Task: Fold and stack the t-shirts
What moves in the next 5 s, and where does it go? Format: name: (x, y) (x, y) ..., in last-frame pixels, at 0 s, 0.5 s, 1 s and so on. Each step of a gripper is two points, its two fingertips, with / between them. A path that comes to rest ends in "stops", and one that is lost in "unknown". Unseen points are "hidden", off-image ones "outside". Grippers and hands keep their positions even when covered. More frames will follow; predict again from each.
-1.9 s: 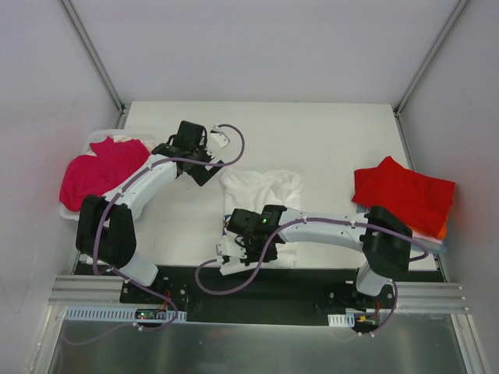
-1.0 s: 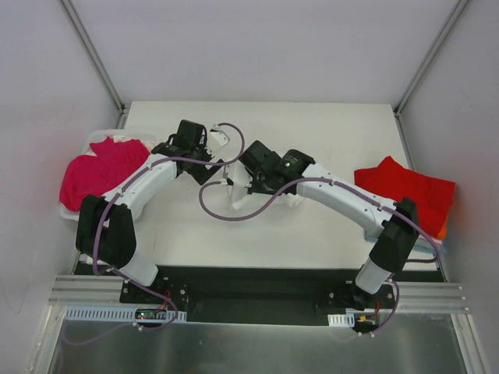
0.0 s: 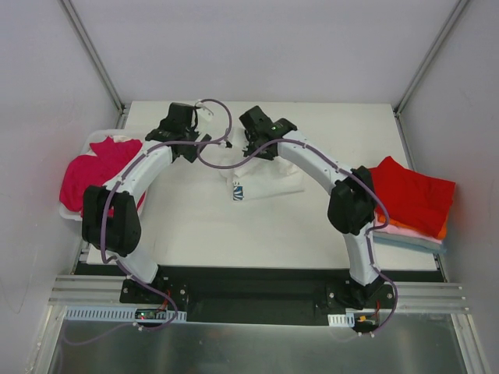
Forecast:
white t-shirt with blue print: (262, 170) (261, 165) (260, 160) stops
robot's left gripper: (167, 134)/(189, 151) (167, 133)/(189, 150) (166, 132)/(189, 150) (168, 132)/(190, 149) (188, 116)/(211, 133) (187, 121)/(210, 136) (184, 131)/(206, 146) (187, 127)/(209, 143) (214, 129)/(233, 148) (228, 144)/(243, 162) (229, 151)/(244, 170)
robot's right gripper: (268, 152)/(268, 152) (264, 151)/(264, 151) (260, 138)/(261, 128) (263, 138)/(265, 122) (289, 139)/(295, 125) (273, 157)/(281, 144) (267, 171)/(274, 161) (269, 169)/(277, 158) (287, 163)/(297, 151) (307, 162)/(319, 151) (309, 167)/(321, 155)

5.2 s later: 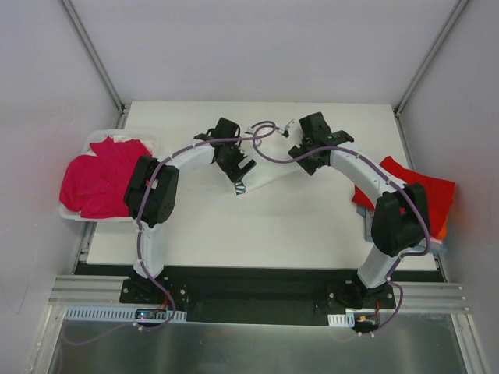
stack of folded coloured t-shirts: (404, 206) (404, 206) (404, 206) (404, 206) (404, 206) (404, 206) (404, 206) (404, 206) (404, 206) (402, 205) (371, 192)
robot's left gripper: (227, 161)/(241, 180) (228, 163)/(242, 181) (226, 135)/(243, 156) (213, 133)/(232, 150) (202, 137)/(222, 153) (194, 141)/(215, 158) (193, 144)/(213, 162) (193, 145)/(213, 163) (192, 148)/(212, 166) (190, 143)/(211, 161) (189, 148)/(210, 166)
robot's right gripper: (310, 168)/(321, 156) (303, 167)/(314, 155) (296, 169)/(309, 155) (290, 163)/(307, 147) (331, 171)/(353, 154) (379, 184)/(410, 174) (393, 195)/(424, 197) (395, 198)/(422, 203) (398, 206)/(424, 212) (394, 207)/(420, 212) (365, 198)/(390, 196)

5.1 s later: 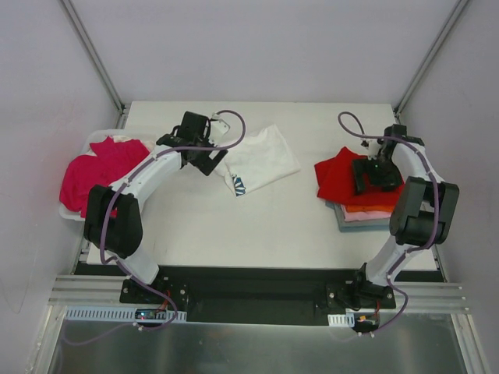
stack of folded coloured t-shirts: (366, 189) (347, 178) stops
robot's left gripper: (189, 149)/(210, 167) (188, 149)/(209, 167) (190, 149)/(211, 167) (211, 132)/(230, 148) (212, 142)/(230, 158) (215, 152)/(232, 166) (220, 157)/(236, 172) (220, 158)/(237, 173) (220, 158)/(236, 174) (227, 167)/(231, 171) (230, 169)/(230, 170)
robot's right gripper: (356, 194)/(381, 191) (340, 180)/(363, 178) (339, 174)/(363, 170) (304, 159)/(326, 143) (295, 169)/(312, 153) (287, 170)/(302, 154) (286, 173)/(300, 157) (285, 177)/(298, 162) (283, 181)/(295, 166) (290, 175)/(290, 174) (291, 179)/(292, 178)

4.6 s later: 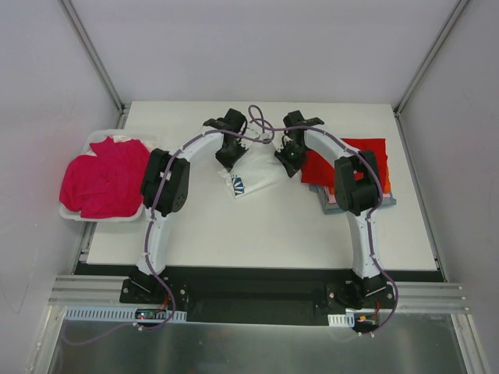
white t-shirt with blue print: (259, 163) (262, 156) (266, 147) (279, 130) (303, 119) (327, 129) (343, 137) (348, 135) (355, 128) (354, 117) (350, 140)
robot's left gripper: (230, 170)/(231, 170) (230, 166)/(231, 167) (235, 147)/(236, 148) (244, 129)/(245, 130) (263, 119)/(264, 119) (284, 119)/(285, 120) (297, 131)/(298, 132) (310, 139)/(310, 140) (319, 120)/(320, 121) (326, 106)/(326, 107) (318, 144)/(319, 145)
robot's right gripper: (290, 176)/(290, 176) (293, 176)/(293, 176) (301, 162)/(301, 161) (317, 139)/(317, 139) (345, 122)/(345, 122) (374, 132)/(375, 131) (387, 147)/(387, 147) (392, 146)/(393, 146) (399, 130)/(400, 129) (403, 119)/(403, 119) (383, 163)/(384, 163)

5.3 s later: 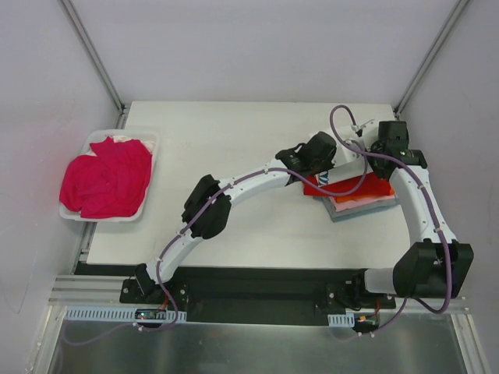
robot's left gripper: (319, 160)/(320, 161) (315, 161)/(316, 163) (308, 120)/(320, 147) (275, 116)/(290, 141) (255, 132)/(270, 157) (244, 133)/(260, 159) (243, 136)/(259, 161) (235, 138)/(251, 161) (229, 139)/(245, 163) (228, 137)/(245, 161) (223, 138)/(241, 161)
robot's right gripper: (385, 170)/(385, 170) (381, 180)/(394, 174) (387, 169)/(410, 158) (361, 155)/(384, 141) (350, 179)/(369, 167) (350, 176)/(369, 163) (349, 146)/(372, 131) (335, 160)/(354, 147) (336, 159)/(356, 146) (343, 142)/(368, 127) (357, 154)/(380, 140)

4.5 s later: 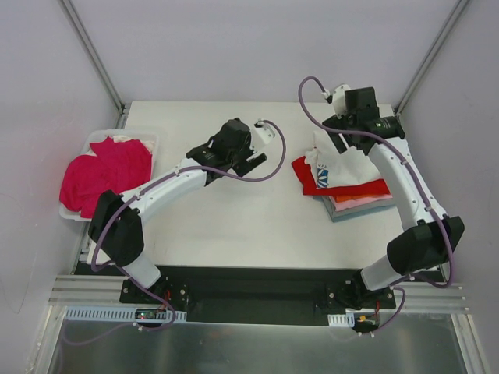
robot's left gripper: (227, 137)/(244, 160) (223, 138)/(240, 161) (222, 141)/(239, 164) (220, 143)/(238, 166) (220, 142)/(238, 165) (215, 140)/(234, 161) (213, 141)/(232, 163) (213, 142)/(232, 163) (212, 142)/(231, 164) (209, 141)/(230, 162) (203, 138)/(224, 158)
robot's right gripper: (344, 142)/(368, 128) (358, 155)/(382, 141) (362, 174)/(384, 162) (364, 171)/(386, 160) (342, 156)/(364, 141) (329, 168)/(347, 152) (323, 171)/(341, 155) (333, 155)/(358, 141) (333, 165)/(357, 152) (326, 166)/(349, 153) (327, 150)/(349, 137)

